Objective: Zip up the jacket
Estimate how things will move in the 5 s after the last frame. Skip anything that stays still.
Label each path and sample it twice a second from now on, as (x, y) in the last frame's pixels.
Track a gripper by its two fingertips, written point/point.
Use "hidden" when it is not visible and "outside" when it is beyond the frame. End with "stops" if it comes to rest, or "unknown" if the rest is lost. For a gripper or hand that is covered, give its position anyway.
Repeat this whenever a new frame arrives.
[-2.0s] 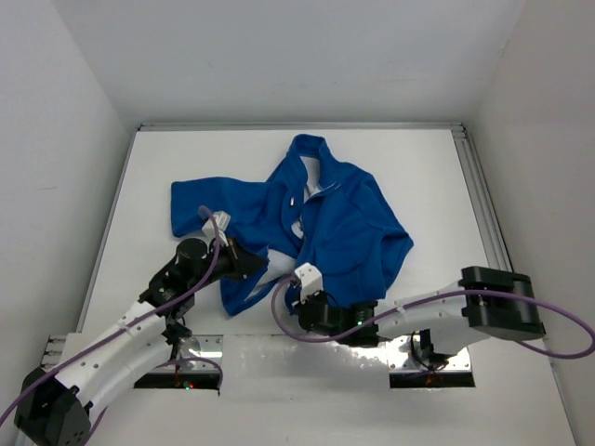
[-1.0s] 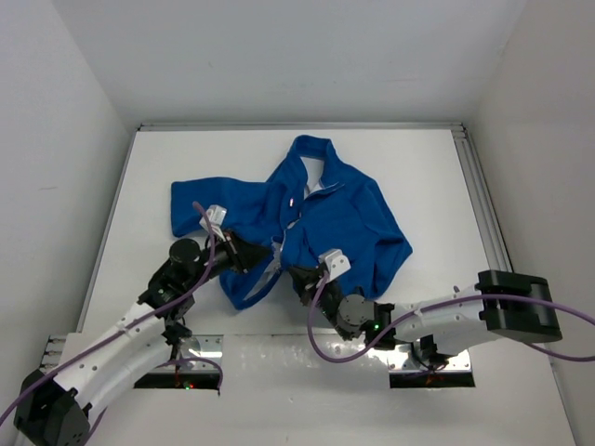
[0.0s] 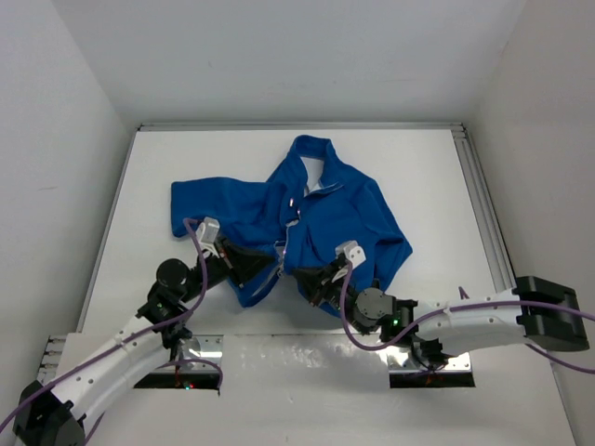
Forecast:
robot's left gripper: (274, 256)/(275, 256) (278, 261)/(279, 262) (280, 264)/(280, 265) (280, 265)/(281, 266) (280, 265)/(281, 266) (281, 267)/(282, 268) (284, 271)/(284, 272) (285, 275)/(285, 276) stops
robot's right gripper: (293, 268)/(293, 268) (296, 270)/(296, 270) (297, 270)/(298, 270) (299, 270)/(299, 270) (299, 270)/(299, 270) (299, 270)/(299, 269) (299, 270)/(299, 270) (295, 270)/(295, 270) (292, 259)/(292, 259) (293, 261)/(293, 261) (291, 256)/(291, 256)

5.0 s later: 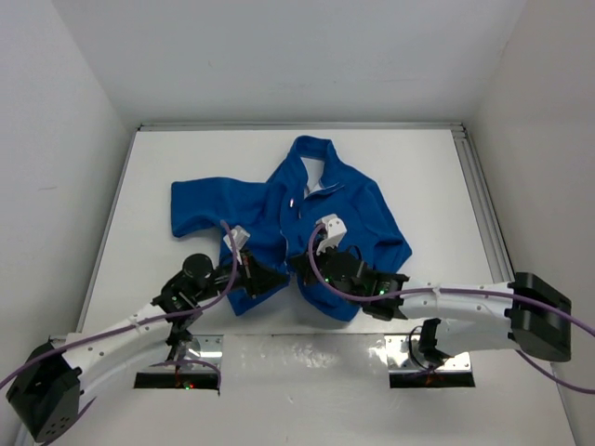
robot's left gripper: (286, 278)/(287, 279) (286, 281)/(287, 282) (285, 308)/(285, 308) (286, 308)/(287, 308) (287, 307)/(287, 307) (287, 307)/(287, 308) (286, 307)/(287, 308) (286, 307)/(286, 307) (284, 303)/(285, 304) (280, 298)/(280, 299) (276, 285)/(277, 286)
robot's right gripper: (291, 256)/(291, 256) (292, 258)/(293, 258) (301, 275)/(317, 269) (300, 316)/(304, 313) (294, 319)/(300, 315) (289, 320)/(295, 316) (287, 318)/(292, 315) (289, 316)/(289, 316) (286, 313)/(286, 313) (274, 296)/(274, 296) (274, 260)/(274, 260)

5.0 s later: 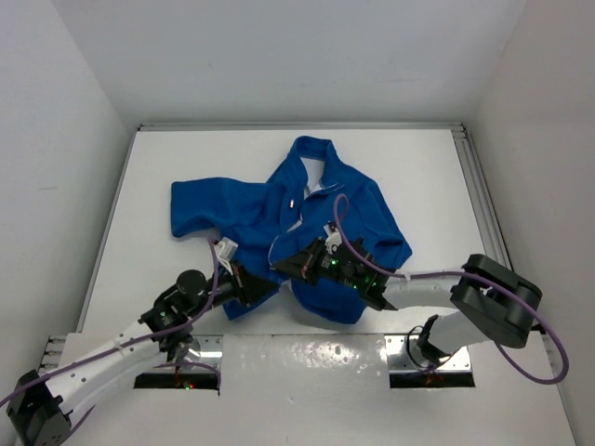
blue jacket: (299, 230) (299, 232) (299, 234) (299, 235) (299, 237) (302, 240) (315, 236) (321, 236) stops
robot's left gripper: (277, 287)/(277, 287) (280, 310)/(280, 311) (280, 315)/(281, 316) (287, 313)/(287, 314) (262, 264)/(275, 266) (220, 269)/(234, 262) (268, 207)/(269, 207) (246, 205)/(257, 199) (226, 250)/(227, 249) (220, 272)/(228, 267) (229, 275)/(238, 268)
robot's right gripper: (274, 262)/(274, 262) (294, 182)/(294, 182) (300, 235)/(300, 235) (292, 296)/(296, 289) (331, 253)/(355, 249) (358, 262)/(376, 264) (349, 276)/(352, 276) (326, 286)/(342, 285) (292, 280)/(294, 279) (274, 286)/(287, 277) (283, 288)/(296, 278)

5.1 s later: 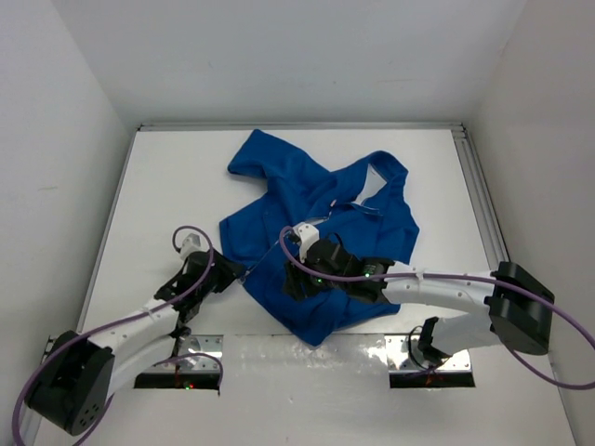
robot's left gripper: (233, 271)/(239, 266) (240, 246)/(241, 245) (252, 249)/(252, 249) (255, 250)/(255, 249) (255, 250)/(256, 250) (255, 250)/(255, 249) (255, 250)/(256, 250) (256, 251)/(256, 251) (256, 253)/(257, 253) stops
robot's right gripper: (284, 288)/(297, 279) (276, 274)/(278, 273) (251, 264)/(252, 262) (251, 269)/(258, 260) (253, 269)/(260, 259) (257, 268)/(266, 259) (284, 266)/(292, 260) (267, 279)/(273, 273) (266, 274)/(273, 268) (266, 272)/(274, 266) (261, 275)/(268, 269)

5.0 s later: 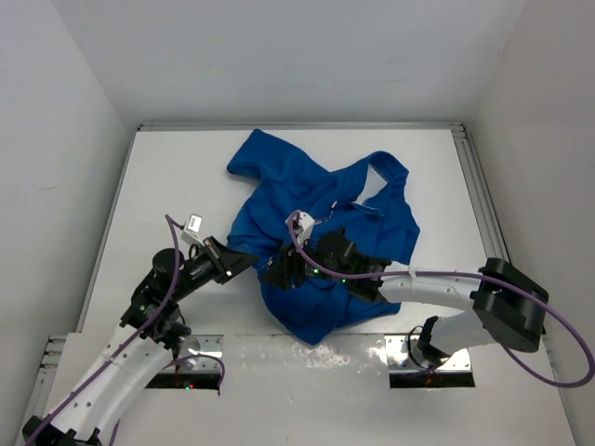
blue jacket: (322, 237) (322, 237) (322, 237) (322, 237) (322, 238) (322, 238) (322, 238) (320, 237) (296, 244) (246, 254) (240, 257)
robot's left gripper: (257, 257)/(257, 257) (257, 258)/(257, 258) (256, 258)/(257, 258) (256, 259)/(257, 259) (254, 269)/(261, 265) (259, 274)/(264, 272) (264, 270)/(265, 270) (251, 257)/(251, 257) (210, 237)/(211, 237) (137, 240)/(138, 240) (176, 235)/(190, 229)
robot's right gripper: (261, 275)/(268, 269) (261, 275)/(267, 269) (266, 273)/(270, 270) (270, 270)/(270, 270) (274, 269)/(274, 269) (274, 268)/(274, 268) (273, 267)/(273, 267) (287, 240)/(287, 240) (354, 174)/(355, 174) (423, 158)/(423, 158) (384, 178)/(384, 178)

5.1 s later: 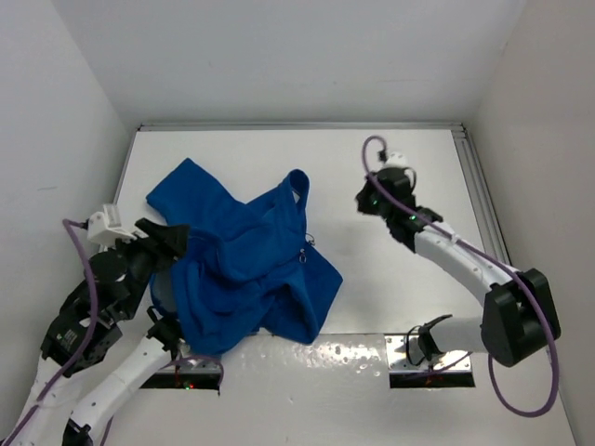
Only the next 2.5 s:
blue jacket: (241, 257) (236, 262) (254, 239) (292, 199) stops
robot's left gripper: (170, 231)/(188, 223) (153, 207)/(173, 198) (195, 215)/(216, 210) (204, 216)/(226, 213) (198, 213)/(221, 210) (195, 202)/(217, 202)
robot's right gripper: (360, 195)/(360, 195) (304, 238)/(328, 235) (291, 200)/(292, 200) (337, 174)/(338, 175) (340, 164)/(373, 168) (365, 207)/(394, 205)

